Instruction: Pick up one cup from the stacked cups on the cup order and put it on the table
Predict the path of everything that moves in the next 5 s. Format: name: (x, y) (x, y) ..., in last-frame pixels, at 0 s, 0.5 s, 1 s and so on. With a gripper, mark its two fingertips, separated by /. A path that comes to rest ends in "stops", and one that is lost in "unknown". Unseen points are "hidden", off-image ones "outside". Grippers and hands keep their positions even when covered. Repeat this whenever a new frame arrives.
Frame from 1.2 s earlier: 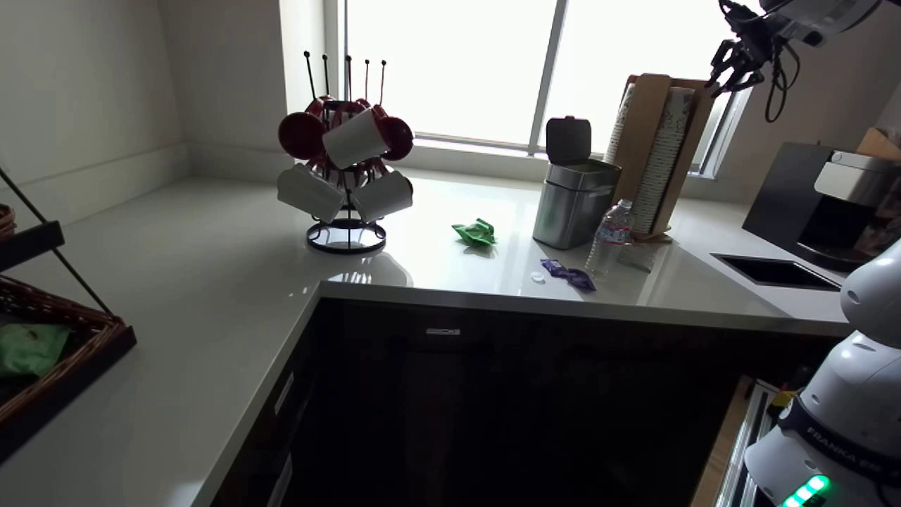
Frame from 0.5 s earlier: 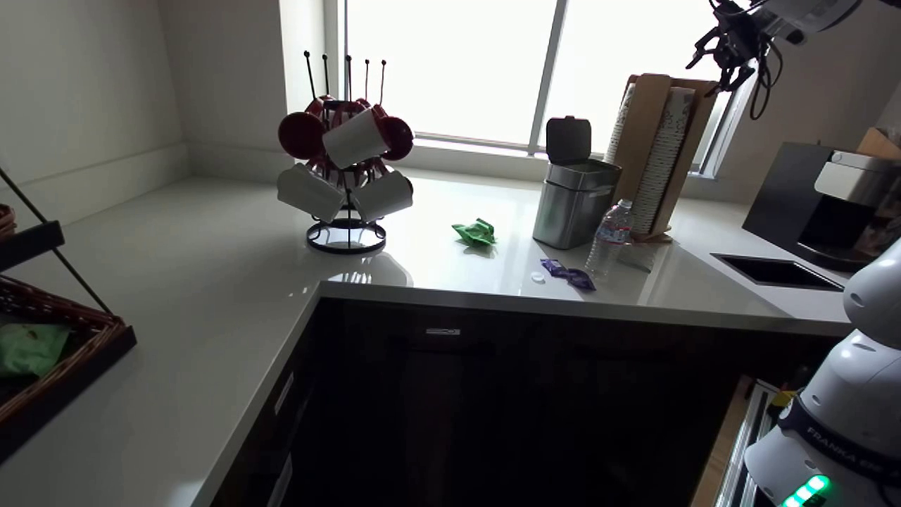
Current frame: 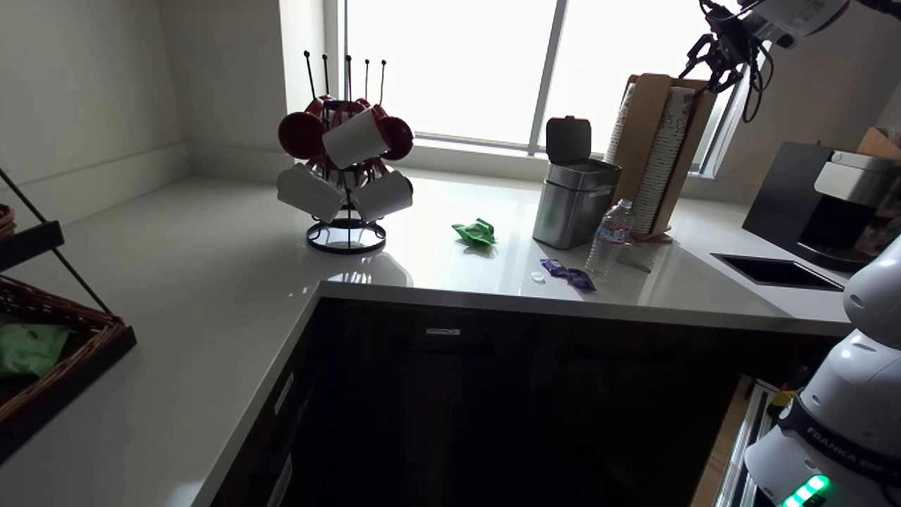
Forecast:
patterned paper cup: (676, 111) (676, 111) (676, 107) (677, 103) (677, 99) (683, 84) (689, 69) (695, 58) (698, 56) (701, 72) (705, 91)
gripper: (696, 98)/(682, 79) (688, 94)/(684, 88) (689, 91)/(688, 89) (690, 87)/(689, 87) (695, 75)/(695, 74) (700, 69)/(699, 68) (713, 49)/(713, 48) (724, 35)/(723, 34) (728, 34)/(727, 33) (738, 33)/(738, 31) (746, 46)/(745, 44)

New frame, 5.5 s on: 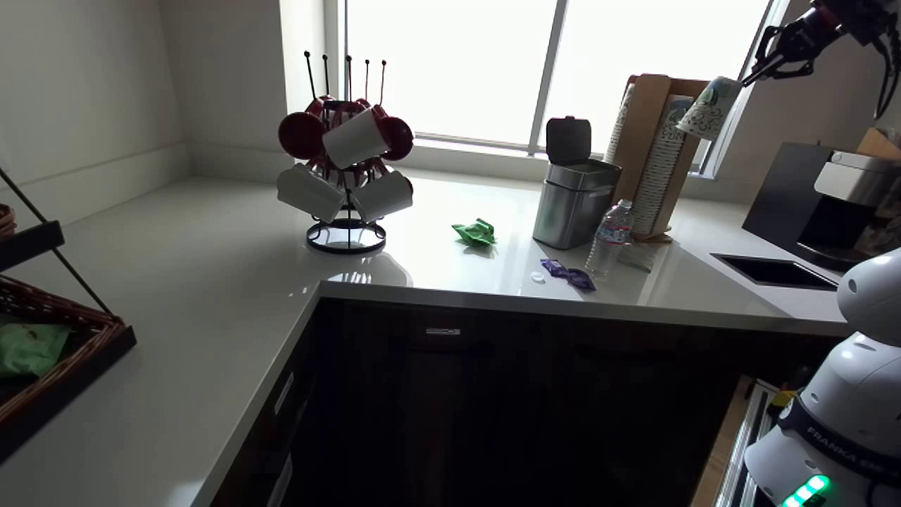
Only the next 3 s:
patterned paper cup: (708, 108) (711, 167) (705, 215) (694, 249) (697, 258) stops
gripper: (744, 88)/(743, 87) (741, 148)/(740, 147) (731, 196)/(730, 195) (718, 228)/(716, 227) (733, 230)/(711, 216) (777, 219)/(737, 199) (838, 214)/(790, 203)

